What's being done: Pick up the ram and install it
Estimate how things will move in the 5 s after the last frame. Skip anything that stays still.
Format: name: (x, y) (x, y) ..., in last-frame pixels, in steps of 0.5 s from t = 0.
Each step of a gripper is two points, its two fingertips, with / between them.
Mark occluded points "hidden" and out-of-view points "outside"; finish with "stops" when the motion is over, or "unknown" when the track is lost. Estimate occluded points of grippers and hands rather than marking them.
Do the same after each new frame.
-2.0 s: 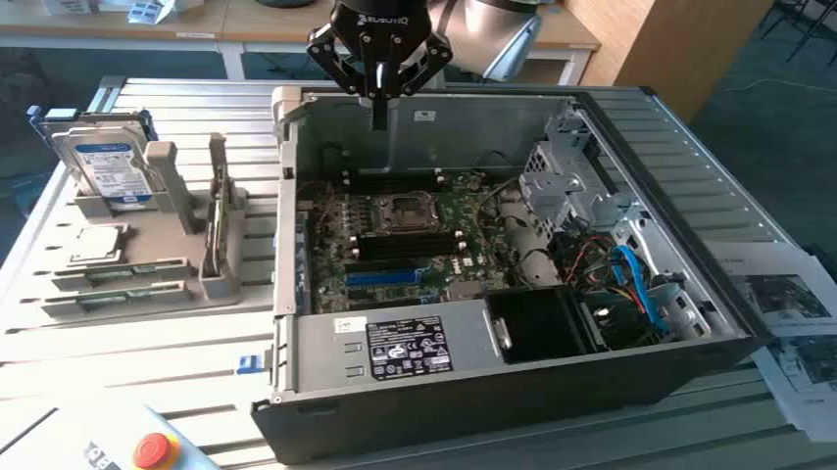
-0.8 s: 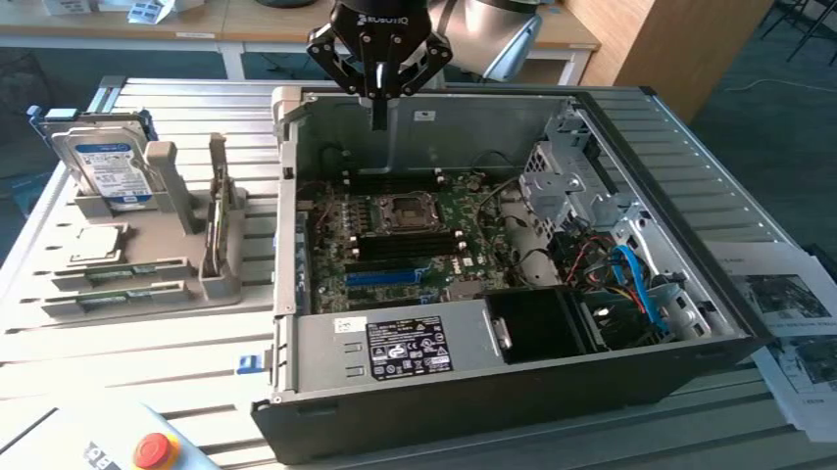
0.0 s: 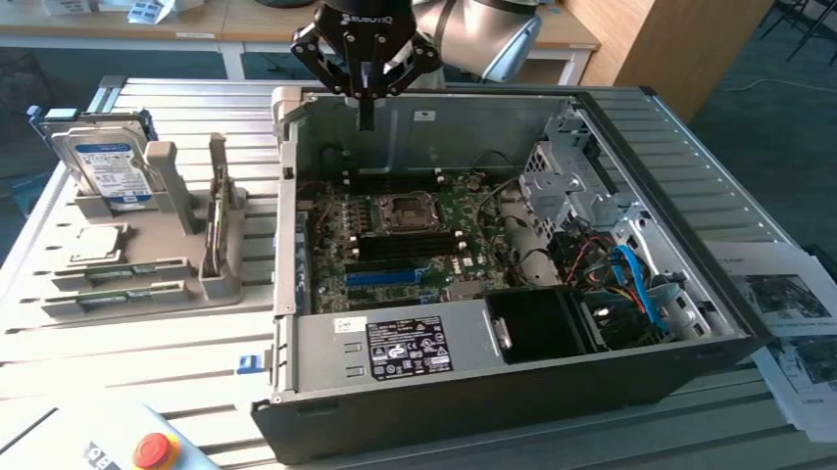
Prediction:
gripper: (367, 124)/(366, 124) (350, 124)/(350, 124) (333, 124)/(333, 124) (315, 124)/(315, 124) (296, 125)/(296, 125) (276, 125)/(276, 125) (254, 125)/(254, 125) (231, 125)/(231, 125) (208, 125)/(207, 125) (184, 125)/(184, 125) (161, 125)/(160, 125)

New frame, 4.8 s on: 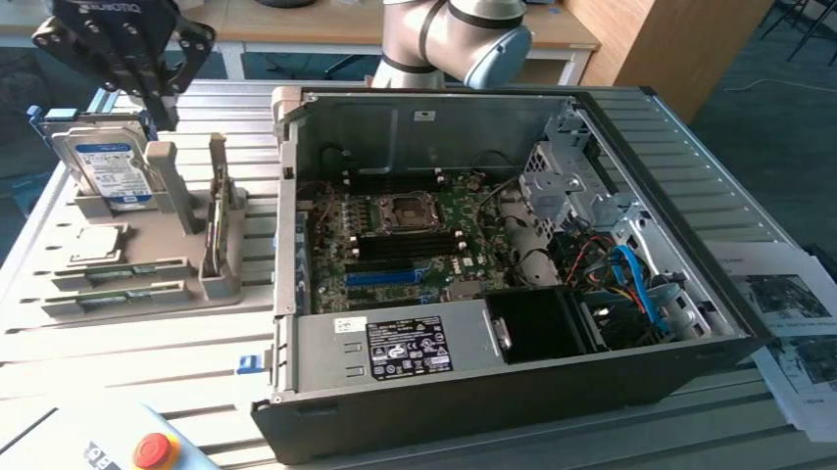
gripper: (170, 125)/(170, 125) (147, 125)/(146, 125) (123, 125)/(123, 125) (99, 125)/(99, 125) (77, 125)/(77, 125) (72, 125)/(71, 125) (63, 125)/(63, 125) (61, 125)/(61, 125) (63, 122)/(63, 122) (69, 113)/(69, 113) (71, 110)/(71, 110)

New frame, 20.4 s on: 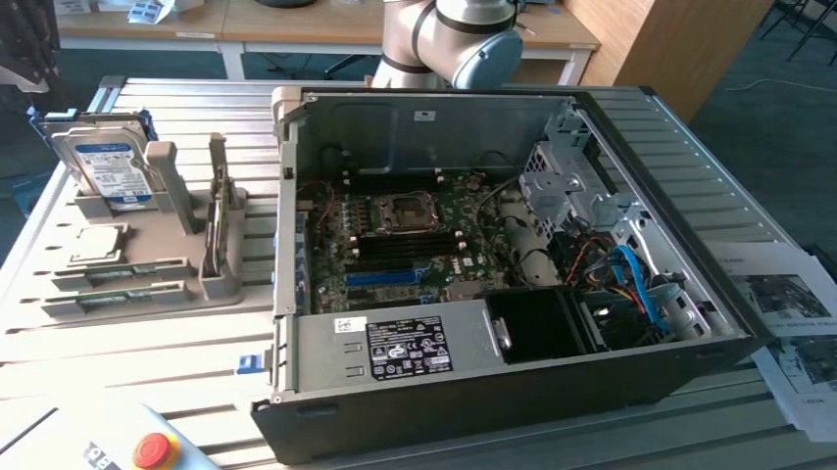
gripper: (56, 108)/(56, 108) (56, 108)/(56, 109) (56, 108)/(56, 109) (56, 108)/(56, 109) (56, 109)/(56, 109) (56, 109)/(56, 109) (56, 109)/(56, 109) (56, 109)/(56, 109) (53, 113)/(53, 113) (49, 119)/(49, 120) (45, 126)/(45, 126)

